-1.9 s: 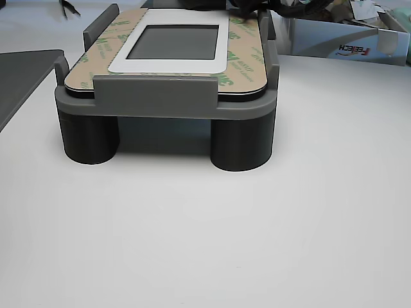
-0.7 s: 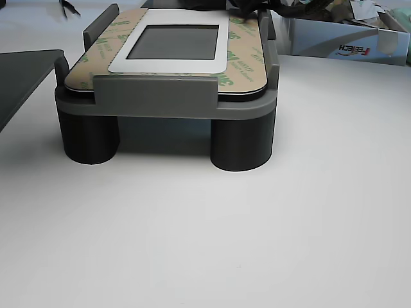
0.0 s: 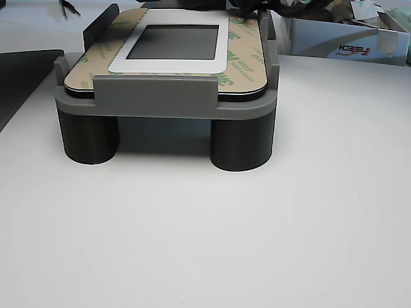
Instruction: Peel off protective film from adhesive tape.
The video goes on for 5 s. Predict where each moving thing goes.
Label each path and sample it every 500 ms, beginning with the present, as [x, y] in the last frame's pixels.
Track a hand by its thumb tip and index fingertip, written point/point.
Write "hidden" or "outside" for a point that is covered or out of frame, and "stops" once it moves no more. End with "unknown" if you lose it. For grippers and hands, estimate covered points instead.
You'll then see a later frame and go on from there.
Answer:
hand on the left: outside outside [166, 8]/[150, 8] [165, 11]/[149, 10] [163, 13]/[148, 12] [162, 16]/[146, 14] [161, 15]/[146, 13] [161, 14]/[145, 13] [162, 11]/[147, 10] [165, 7]/[149, 7] [165, 12]/[148, 11]

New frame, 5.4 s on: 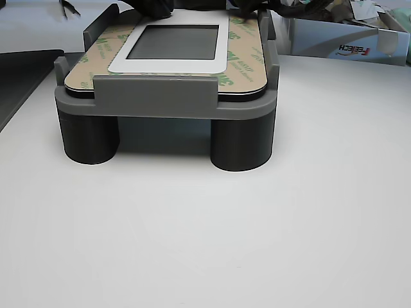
hand on the left: [164, 15]/[148, 13] [165, 15]/[148, 13] [165, 15]/[148, 13] [165, 15]/[148, 13] [161, 15]/[146, 13] [157, 13]/[143, 11] [153, 6]/[142, 4] [154, 4]/[142, 3] [161, 11]/[146, 9] [163, 14]/[147, 12] [158, 12]/[142, 12]

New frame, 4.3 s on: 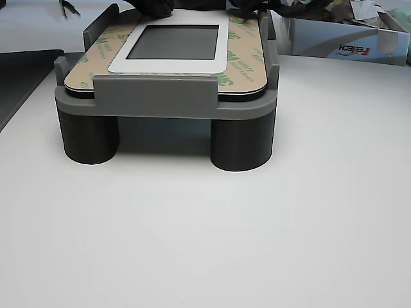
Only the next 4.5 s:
hand on the left: [165, 15]/[148, 13] [160, 13]/[144, 12] [156, 11]/[140, 11] [151, 10]/[136, 10] [151, 14]/[136, 13] [154, 16]/[138, 14] [155, 17]/[138, 16] [152, 19]/[133, 18] outside outside

